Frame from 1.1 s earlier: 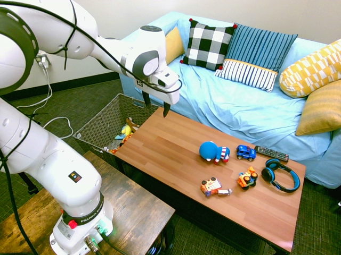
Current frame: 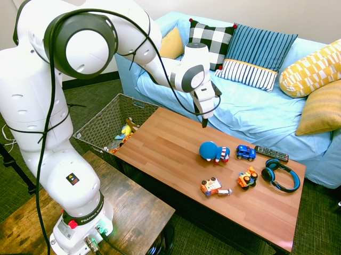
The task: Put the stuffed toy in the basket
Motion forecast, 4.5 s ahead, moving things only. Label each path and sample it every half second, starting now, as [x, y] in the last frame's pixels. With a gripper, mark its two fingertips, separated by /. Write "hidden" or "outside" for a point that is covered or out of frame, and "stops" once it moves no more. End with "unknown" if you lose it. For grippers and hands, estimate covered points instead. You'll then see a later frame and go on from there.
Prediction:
blue Captain America plush toy: [214, 152] [214, 152] [213, 152] [213, 152] [213, 152] [214, 148] [191, 121] [165, 107] [144, 107] [123, 106]
robot gripper: [198, 115]/[204, 127] [204, 123]/[208, 136] [209, 135]/[210, 148] [212, 146]/[211, 157] [212, 149]/[211, 158] [214, 147]/[213, 152] [191, 120]/[192, 125] [165, 106]/[167, 111] [145, 105]/[146, 110] [124, 105]/[126, 109]

